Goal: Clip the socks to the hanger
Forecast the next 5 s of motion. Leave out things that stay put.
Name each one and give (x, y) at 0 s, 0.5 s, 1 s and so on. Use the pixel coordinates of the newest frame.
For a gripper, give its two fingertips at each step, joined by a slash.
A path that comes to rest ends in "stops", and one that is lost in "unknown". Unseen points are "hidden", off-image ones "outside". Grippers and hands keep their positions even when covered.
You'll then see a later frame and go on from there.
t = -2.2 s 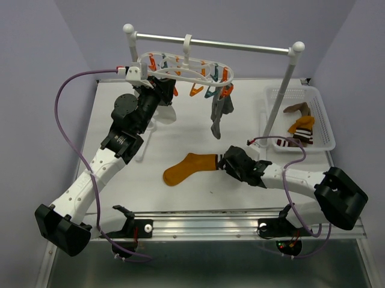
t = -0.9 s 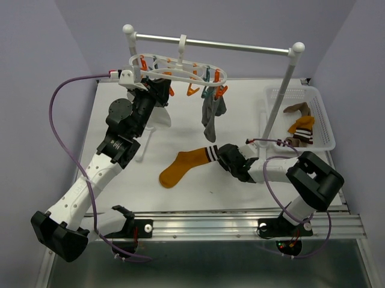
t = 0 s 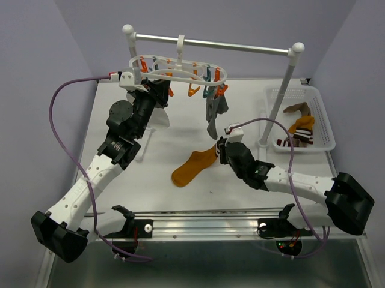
mustard sock with striped cuff: (196, 163) (188, 163) (183, 136) (184, 126) (186, 117) (187, 110) (183, 114) (181, 114) (180, 111) (179, 107) (180, 113)
white oval clip hanger: (178, 69) (176, 70) (176, 69) (177, 67) (174, 65) (170, 61) stops
pair of grey socks: (215, 110) (213, 108) (211, 105) (214, 99) (211, 90) (205, 80) (202, 78) stops
robot's right gripper: (220, 147)/(220, 147) (198, 148)/(198, 148) (186, 115)/(186, 115) (187, 109)/(187, 109) (192, 95)/(192, 95) (188, 92)/(188, 92) (182, 93)/(182, 93) (184, 90)/(184, 90) (189, 87)/(189, 87) (183, 85)/(183, 85) (178, 90)/(178, 90)

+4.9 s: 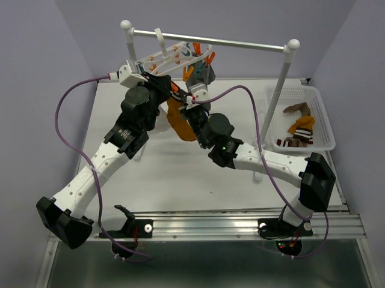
mustard sock with striped cuff: (180, 114) (178, 113) (176, 116) (174, 116) (170, 121) (170, 121) (170, 120) (169, 111) stops
robot's left gripper: (165, 78)/(168, 76) (166, 77)/(168, 75) (168, 77)/(170, 76) (167, 78)/(170, 76) (168, 78)/(171, 76) (164, 80)/(178, 76) (157, 80)/(179, 74) (161, 80)/(183, 77) (161, 93)/(182, 98) (175, 101)/(195, 107) (188, 99)/(209, 101)
robot's right gripper: (178, 90)/(178, 90) (175, 92)/(175, 92) (173, 95)/(173, 95) (173, 94)/(173, 94) (170, 93)/(170, 93) (170, 94)/(170, 94) (167, 98)/(177, 91) (180, 106)/(203, 94) (214, 126)/(238, 122) (227, 127)/(249, 127) (231, 127)/(252, 128)

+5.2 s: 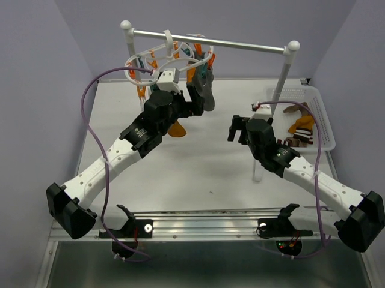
mustard sock with striped cuff: (172, 112) (169, 108) (165, 105) (167, 101) (166, 106) (171, 105) (169, 104) (169, 103) stops
mustard sock with striped cuff: (302, 127) (302, 127) (302, 127) (302, 127) (300, 125) (295, 117) (270, 126) (228, 135) (215, 136) (217, 141) (212, 151)
white oval clip hanger: (169, 60) (168, 54) (168, 48) stops
white and silver drying rack: (206, 91) (204, 87) (201, 83) (200, 84) (200, 84) (200, 84) (200, 84) (201, 82) stops
pair of grey socks: (202, 82) (201, 79) (200, 76) (205, 78) (202, 77) (202, 76) (201, 75) (202, 76) (202, 74) stops
pair of white socks: (151, 109) (149, 101) (146, 93) (146, 98) (146, 102) (150, 101) (150, 100) (150, 99) stops
robot's left gripper: (182, 98)/(204, 98) (154, 83)/(175, 77) (149, 74)/(170, 67) (157, 85)/(176, 82) (160, 96)/(179, 98) (155, 97)/(174, 99) (149, 102)/(168, 100) (147, 106)/(165, 102) (145, 107)/(163, 101) (145, 107)/(164, 101) (148, 108)/(166, 102)
robot's right gripper: (232, 127)/(253, 128) (261, 135)/(281, 142) (291, 126)/(308, 139) (305, 121)/(320, 134) (306, 118)/(306, 118) (314, 94)/(314, 94) (278, 114)/(278, 114) (219, 135)/(219, 135) (221, 96)/(221, 96) (206, 168)/(211, 170) (200, 148)/(215, 147)

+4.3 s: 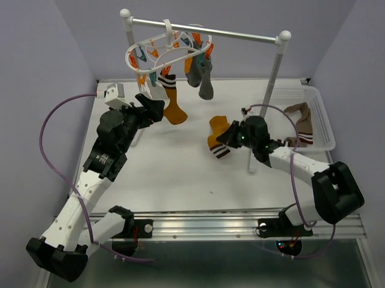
mustard sock with striped cuff: (219, 137) (214, 147) (209, 157) (217, 166) stops
white oval clip hanger: (168, 50) (169, 50) (169, 50) (168, 50) (169, 50) (169, 50) (169, 50) (168, 47) (168, 41) (165, 44) (164, 46)
pair of grey socks: (200, 71) (201, 73) (201, 75) (202, 74) (202, 73) (201, 73) (202, 73) (201, 70) (197, 60) (197, 66) (196, 67)
robot's left gripper: (145, 107)/(163, 101) (147, 107)/(165, 102) (152, 109)/(169, 104) (149, 107)/(167, 104) (150, 107)/(167, 104) (161, 110)/(179, 109) (174, 87)/(193, 92) (176, 63)/(194, 65) (178, 65)/(194, 65) (161, 63)/(179, 61) (155, 66)/(178, 64)
robot's right gripper: (216, 138)/(216, 138) (204, 154)/(215, 156) (199, 156)/(215, 154) (211, 151)/(228, 152) (207, 112)/(224, 113) (208, 113)/(227, 113) (201, 111)/(220, 105) (202, 109)/(222, 105) (201, 110)/(220, 105) (194, 104)/(212, 100) (177, 89)/(190, 86)

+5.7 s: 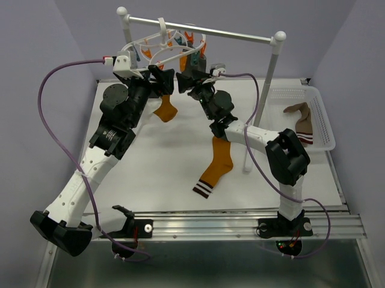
mustard sock with striped cuff: (164, 98) (166, 100) (167, 103) (166, 104) (160, 102) (168, 104) (164, 101) (171, 105) (171, 102) (170, 100) (173, 97)
white oval clip hanger: (164, 49) (164, 50) (165, 50) (165, 51) (163, 50) (164, 50) (165, 50) (167, 47) (167, 46) (168, 44) (167, 42)
pair of grey socks: (195, 68) (196, 69) (197, 71) (197, 73) (196, 75) (202, 74) (199, 74) (205, 71) (202, 69) (199, 67) (200, 63)
pair of white socks: (143, 103) (144, 103) (145, 102) (144, 101) (137, 96) (141, 98) (140, 98) (150, 99) (151, 99) (151, 99) (155, 97)
robot's left gripper: (149, 70)/(172, 69) (150, 72)/(173, 71) (152, 72)/(175, 71) (169, 75)/(190, 74) (173, 65)/(194, 62) (176, 69)/(191, 66) (176, 67)/(190, 65) (177, 71)/(193, 70) (166, 74)/(183, 72) (140, 69)/(157, 64) (137, 70)/(153, 64)
robot's right gripper: (178, 72)/(193, 70) (177, 65)/(192, 62) (183, 66)/(186, 65) (179, 71)/(182, 70) (182, 71)/(185, 70) (181, 73)/(185, 72) (178, 75)/(182, 74) (174, 80)/(178, 78) (182, 79)/(188, 77) (205, 62)/(220, 61) (201, 50)/(216, 50)

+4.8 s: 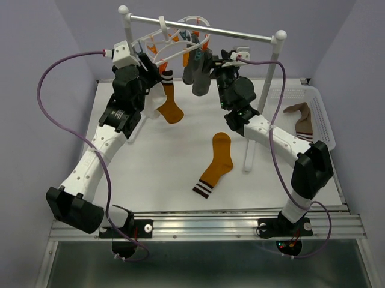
mustard sock with striped cuff: (170, 99) (165, 95) (156, 94) (158, 96) (159, 91) (157, 93) (157, 92) (154, 97) (145, 95) (139, 98) (139, 96)
white oval clip hanger: (168, 44) (164, 41) (158, 41) (157, 42) (156, 41) (155, 41) (153, 41) (152, 43) (145, 46) (142, 47) (141, 47)
white and silver drying rack: (198, 79) (193, 77) (188, 76) (188, 75) (188, 75) (187, 74) (186, 74) stops
pair of grey socks: (197, 65) (196, 65) (190, 68) (192, 69) (191, 65) (188, 66) (186, 64) (188, 72) (176, 83) stops
pair of white socks: (152, 99) (148, 95) (140, 93) (141, 94) (142, 91) (141, 90) (139, 90) (136, 92) (119, 88) (114, 86) (110, 82)
robot's left gripper: (139, 71)/(155, 65) (131, 66)/(145, 59) (121, 68)/(141, 58) (109, 78)/(130, 68) (110, 83)/(130, 71) (106, 86)/(126, 75) (107, 87)/(126, 75) (114, 86)/(134, 75) (138, 81)/(158, 78) (139, 71)/(160, 68) (143, 64)/(167, 67)
robot's right gripper: (205, 50)/(220, 49) (200, 45)/(216, 46) (192, 49)/(210, 50) (189, 39)/(204, 42) (189, 33)/(199, 36) (188, 31)/(199, 36) (184, 36)/(190, 38) (186, 46)/(190, 47) (176, 53)/(181, 53) (168, 63)/(173, 61) (168, 64)/(172, 62)

